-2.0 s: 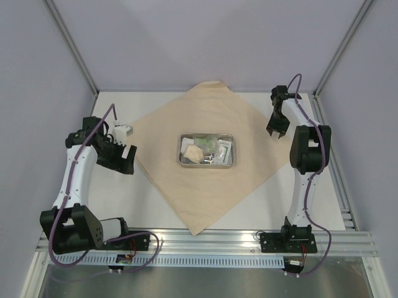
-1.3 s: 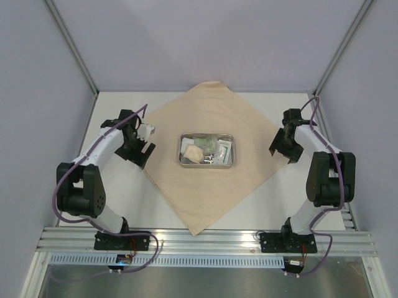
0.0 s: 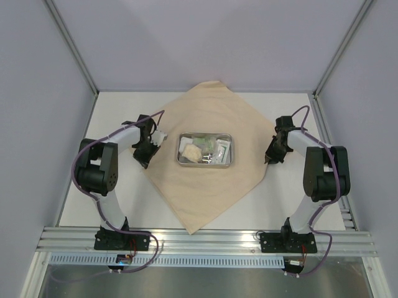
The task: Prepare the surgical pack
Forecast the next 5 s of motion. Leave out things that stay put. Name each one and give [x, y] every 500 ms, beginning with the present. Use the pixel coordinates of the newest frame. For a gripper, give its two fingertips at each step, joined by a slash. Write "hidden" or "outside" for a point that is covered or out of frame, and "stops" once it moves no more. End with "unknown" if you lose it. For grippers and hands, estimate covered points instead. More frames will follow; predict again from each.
metal tray of surgical supplies: [205, 150] [203, 152] [201, 155] [200, 158] [198, 161] [196, 164] stops
robot's left gripper: [146, 168]/[146, 168] [141, 180]/[141, 180] [129, 175]/[140, 183] [126, 172]/[137, 181] [125, 171]/[136, 180] [125, 171]/[136, 180] [123, 172]/[135, 181] [115, 178]/[128, 188] [112, 185]/[126, 195] [111, 185]/[125, 195] [118, 170]/[132, 180]
robot's right gripper: [266, 163]/[267, 163] [266, 158]/[277, 162] [233, 147]/[241, 148] [224, 157]/[228, 157] [222, 168]/[223, 168] [222, 170]/[223, 170] [218, 165]/[230, 163] [190, 235]/[198, 219] [192, 242]/[198, 229] [192, 233]/[192, 232] [189, 196]/[189, 196]

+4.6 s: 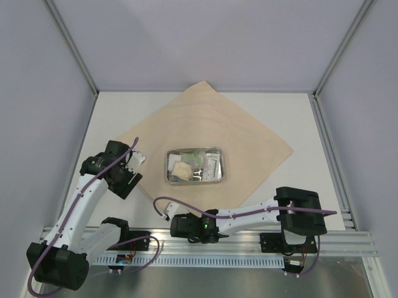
beige wrapping cloth: [200, 158] [200, 151] [199, 144] [199, 141] [199, 140] stops
metal tray of surgical supplies: [195, 165] [195, 165] [195, 164] [195, 160] [196, 157] [197, 156] [197, 156] [197, 156] [197, 156] [197, 155] hidden
robot's left gripper: [111, 185]/[125, 195] [122, 161]/[136, 171] [138, 142]/[150, 150] [147, 139]/[158, 146] [155, 138]/[165, 145] [156, 139]/[165, 145] [154, 150]/[164, 158] [159, 148]/[167, 155] [165, 156]/[168, 158] [167, 154]/[167, 154] [167, 148]/[167, 148]
robot's right gripper: [193, 229]/[193, 229] [189, 178]/[189, 178] [190, 144]/[190, 144] [191, 136]/[191, 136] [191, 134]/[202, 129] [206, 118]/[220, 116] [219, 141]/[234, 138] [228, 154]/[236, 153] [228, 154]/[233, 154] [224, 152]/[230, 152] [225, 150]/[225, 150]

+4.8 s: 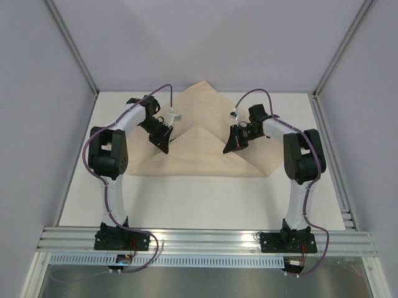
robot's left gripper: [167, 152]/[167, 152] [167, 144]/[167, 144] [157, 137]/[166, 143] [152, 141]/[158, 145] [153, 155]/[159, 158] [149, 154]/[156, 158] [144, 165]/[151, 168] [136, 157]/[144, 159] [129, 169]/[136, 171] [122, 156]/[133, 158] [98, 144]/[112, 143]
robot's right gripper: [224, 152]/[224, 152] [225, 147]/[225, 147] [227, 144]/[236, 145] [237, 139]/[239, 139] [236, 162]/[236, 162] [240, 154]/[240, 154] [242, 169]/[242, 169] [246, 155]/[247, 155] [248, 168]/[248, 168] [247, 165]/[248, 165] [248, 162]/[248, 162]

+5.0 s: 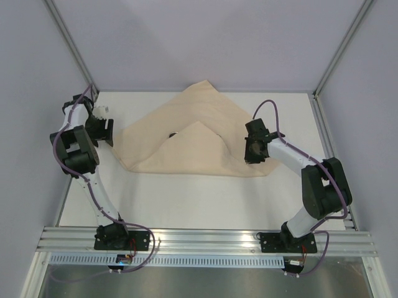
beige wrapping cloth: [200, 138] [200, 138] [200, 138] [202, 137] [203, 136] [200, 137] [200, 138] [200, 138] [201, 138] [206, 137] [210, 137]
robot's left gripper: [98, 146]/[113, 145] [110, 145]/[114, 144] [113, 144]/[113, 144] [144, 123]/[144, 123] [156, 130]/[156, 130] [109, 135]/[109, 135] [96, 142]/[113, 140] [106, 144]/[117, 142] [116, 143]/[116, 143] [136, 129]/[136, 129] [187, 123]/[187, 123]
robot's right gripper: [248, 162]/[249, 162] [248, 160]/[249, 160] [249, 159]/[250, 159] [237, 153]/[238, 153] [233, 153]/[234, 153] [233, 153]/[233, 153] [233, 154]/[234, 154] [236, 157]/[237, 157] [238, 156]/[239, 156] [236, 154]/[237, 155] [232, 154]/[233, 154]

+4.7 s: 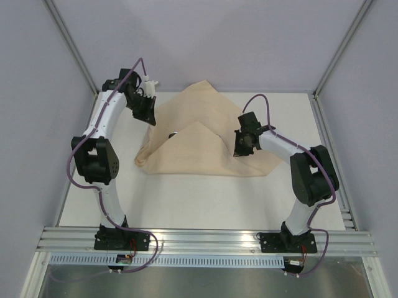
beige wrapping cloth: [208, 137] [213, 137] [215, 138] [215, 138] [215, 138] [215, 138] [215, 138] [215, 138] [215, 138] [207, 136] [199, 133]
robot's left gripper: [155, 124]/[155, 124] [200, 128]/[200, 128] [209, 132]/[209, 132] [207, 129]/[218, 133] [174, 111]/[179, 113] [170, 155]/[174, 157] [167, 153]/[175, 157] [159, 154]/[168, 159] [159, 158]/[167, 163] [152, 157]/[161, 162] [155, 161]/[163, 165]
robot's right gripper: [235, 155]/[235, 155] [232, 153]/[232, 154] [230, 152]/[231, 152] [232, 142]/[238, 143] [218, 122]/[221, 123] [208, 140]/[208, 140] [241, 124]/[252, 127] [279, 153]/[290, 160] [280, 152]/[280, 152] [272, 137]/[272, 137] [210, 121]/[210, 121]

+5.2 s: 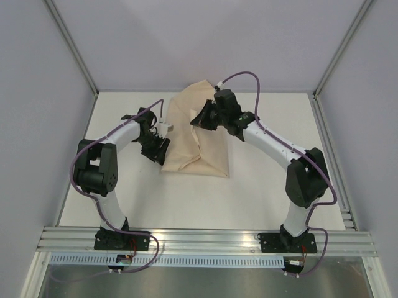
beige wrapping cloth: [197, 132] [195, 130] [194, 129] [194, 129] [194, 129] [194, 130] [196, 151] stops
robot's left gripper: [156, 161]/[164, 164] [157, 160]/[165, 164] [155, 159]/[164, 163] [154, 132]/[166, 137] [160, 139]/[168, 140] [167, 140]/[167, 140] [167, 161]/[167, 161] [153, 138]/[158, 140] [161, 147]/[165, 147] [161, 134]/[165, 134] [157, 130]/[167, 129]
robot's right gripper: [192, 123]/[192, 123] [177, 129]/[177, 129] [167, 130]/[173, 135] [198, 113]/[207, 119] [215, 139]/[225, 142] [217, 145]/[220, 146] [221, 164]/[224, 164] [221, 127]/[225, 128] [214, 130]/[214, 130] [216, 111]/[216, 111] [217, 115]/[221, 118]

